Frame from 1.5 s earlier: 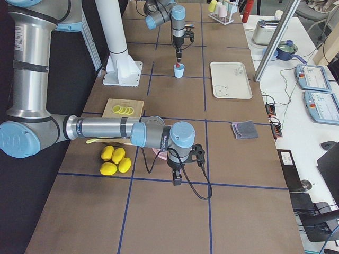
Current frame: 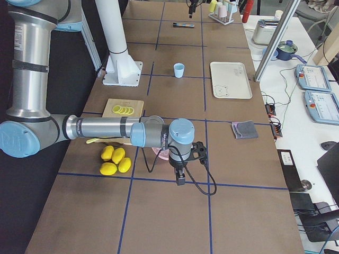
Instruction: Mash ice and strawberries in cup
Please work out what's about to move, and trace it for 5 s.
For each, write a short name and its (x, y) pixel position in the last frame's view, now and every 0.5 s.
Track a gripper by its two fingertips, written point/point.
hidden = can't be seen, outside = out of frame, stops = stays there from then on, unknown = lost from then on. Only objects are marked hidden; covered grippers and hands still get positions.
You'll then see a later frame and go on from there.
steel muddler with black tip: (184, 25) (184, 25) (184, 25) (184, 25) (184, 25) (184, 25) (184, 25) (184, 25) (185, 25) (186, 25) (193, 24)
robot's left gripper: (195, 12)/(191, 17) (191, 9)/(188, 14) (193, 15)/(191, 19) (195, 18)/(194, 23) (193, 23)/(192, 27) (192, 24)/(191, 28) (191, 24)/(190, 28) (191, 24)/(190, 28) (191, 25)/(190, 27) (193, 25)/(192, 26) (202, 22)/(200, 23)

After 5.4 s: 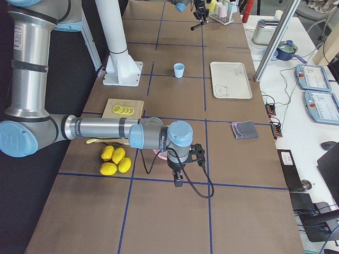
steel muddler with black tip: (199, 25) (199, 31) (186, 40) (181, 44) (180, 49) (181, 55) (180, 57) (181, 54) (183, 48) (186, 42) (190, 34)
robot's left gripper: (207, 24)/(204, 25) (205, 27)/(201, 28) (191, 34)/(187, 34) (182, 38)/(178, 39) (184, 43)/(180, 43) (184, 49)/(180, 49) (182, 52)/(179, 53) (186, 47)/(182, 47) (191, 39)/(187, 40) (191, 36)/(187, 38) (196, 38)/(193, 40)

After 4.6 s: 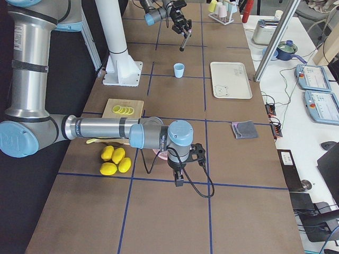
steel muddler with black tip: (186, 41) (191, 33) (195, 26) (197, 12) (195, 9) (193, 11) (190, 14) (188, 18) (187, 21) (186, 23) (186, 24)
robot's left gripper: (191, 36)/(188, 38) (197, 38)/(194, 40) (204, 29)/(201, 31) (206, 12)/(204, 15) (205, 5)/(204, 7) (201, 9)/(200, 11) (198, 14)/(198, 16) (197, 18)/(197, 20) (194, 22)/(194, 24) (193, 22)/(192, 25) (194, 19)/(193, 22)

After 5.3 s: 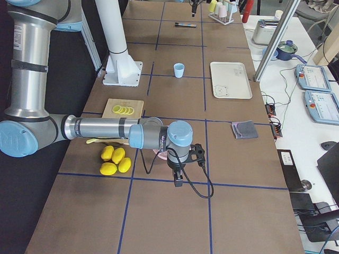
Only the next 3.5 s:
robot's left gripper: (196, 12)/(194, 16) outside/(194, 2) outside outside stops

